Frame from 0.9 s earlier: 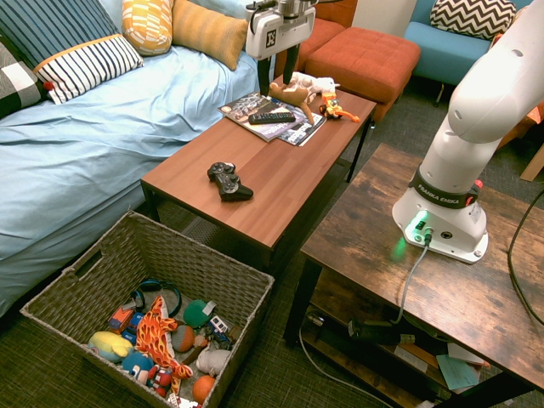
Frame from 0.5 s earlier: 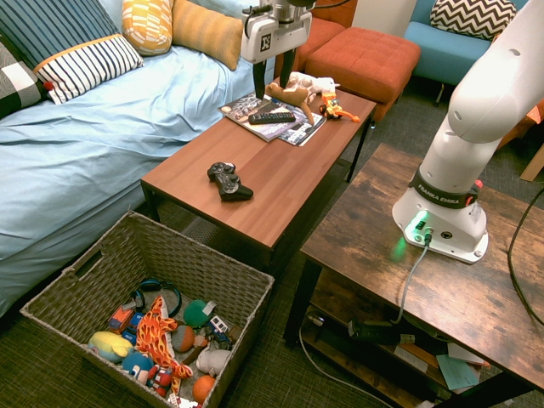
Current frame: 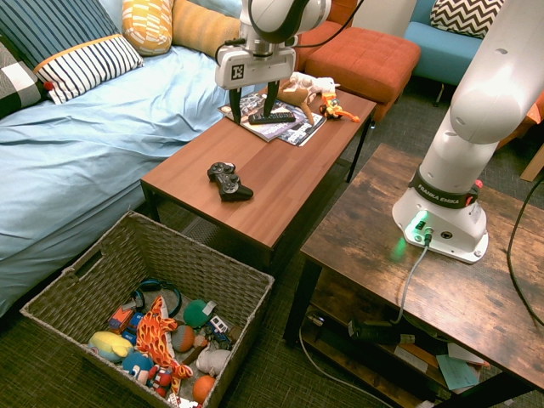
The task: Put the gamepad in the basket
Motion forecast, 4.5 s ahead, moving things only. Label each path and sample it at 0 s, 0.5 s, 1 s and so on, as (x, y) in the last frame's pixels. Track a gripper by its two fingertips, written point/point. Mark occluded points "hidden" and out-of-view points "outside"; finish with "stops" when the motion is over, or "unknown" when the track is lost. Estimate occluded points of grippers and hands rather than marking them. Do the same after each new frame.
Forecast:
black gamepad: (229, 182) (229, 182) (229, 182) (229, 182) (228, 182) (222, 182) (209, 183) (196, 185) (177, 222) (155, 270)
gripper: (267, 112)/(241, 119) (244, 140)/(217, 148) (239, 160)/(214, 169) (238, 170)/(214, 179) (235, 175)/(211, 185) (231, 178)/(213, 185) (219, 159)/(204, 166) (196, 176)/(180, 186) (182, 220)/(166, 230) (152, 272)/(135, 286)

